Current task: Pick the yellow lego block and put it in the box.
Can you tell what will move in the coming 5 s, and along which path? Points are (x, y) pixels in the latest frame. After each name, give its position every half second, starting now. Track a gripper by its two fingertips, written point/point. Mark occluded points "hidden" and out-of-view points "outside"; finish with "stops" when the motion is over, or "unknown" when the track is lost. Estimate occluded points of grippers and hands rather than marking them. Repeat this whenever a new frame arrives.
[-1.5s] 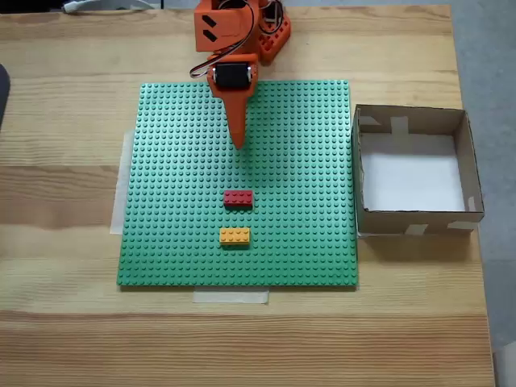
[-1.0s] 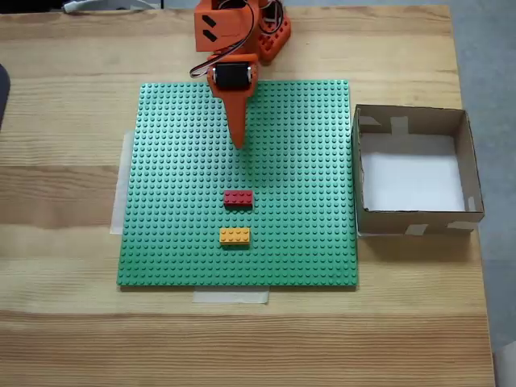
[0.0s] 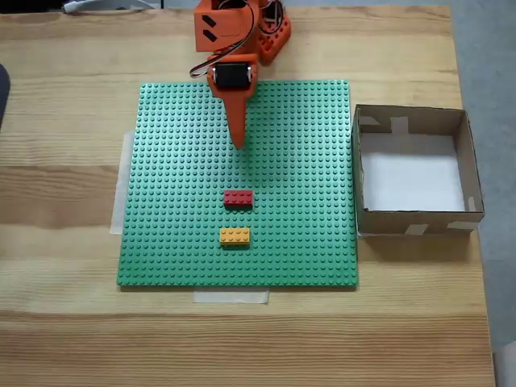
orange robot gripper: (239, 148)/(239, 145) (239, 148)/(239, 145) (239, 148)/(239, 145) (239, 148)/(239, 145) (240, 146)/(240, 143) (240, 141)/(240, 137) (227, 128)/(228, 125) (215, 135)/(215, 131) (216, 156)/(216, 151) (217, 178)/(217, 171) (221, 201)/(221, 190)

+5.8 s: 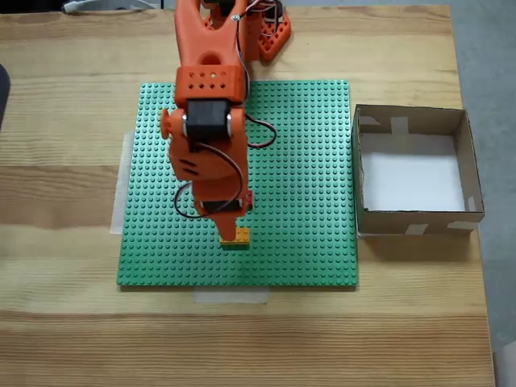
yellow lego block: (235, 236) (235, 236) (235, 236) (235, 236) (235, 236) (235, 236) (235, 234) (234, 230) (228, 216) (233, 174) (286, 110)
orange robot gripper: (229, 239)/(229, 221) (233, 246)/(233, 224) (236, 251)/(236, 226) (239, 250)/(238, 225) (236, 254)/(235, 226) (232, 250)/(232, 225) (231, 244)/(231, 225) (230, 239)/(230, 222) (223, 225)/(223, 208) (229, 181)/(228, 165) (286, 117)/(282, 102)

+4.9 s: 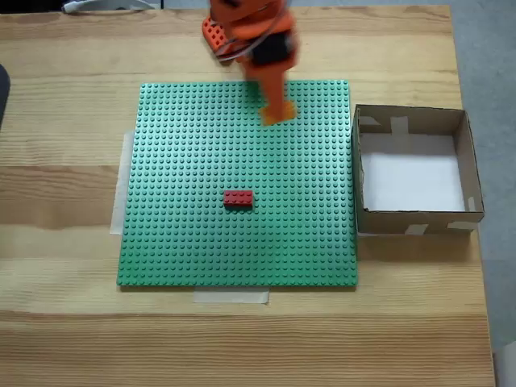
yellow lego block: (277, 113) (322, 99) (365, 118) (419, 122) (427, 153) (419, 178) (417, 184) (420, 186) stops
orange robot gripper: (277, 120)/(272, 105) (325, 106)/(318, 93) (368, 123)/(360, 111) (424, 127)/(414, 115) (432, 158)/(420, 147) (425, 184)/(415, 172) (426, 188)/(413, 174) (429, 178)/(414, 166) (402, 153)/(391, 144) (321, 125)/(316, 118) (273, 122)/(271, 115)

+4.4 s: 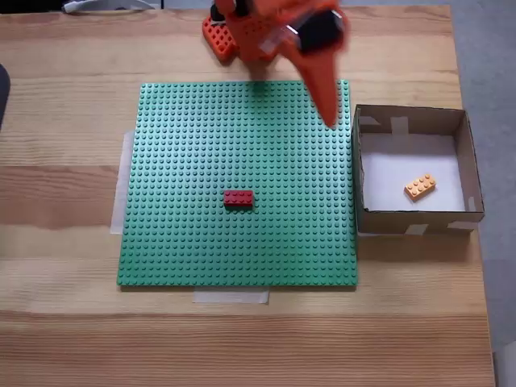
orange robot gripper: (331, 126)/(325, 119) (283, 122)/(280, 116) (235, 119)/(234, 112) (220, 124)/(220, 118) (226, 135)/(226, 130) (232, 145)/(232, 142) stops

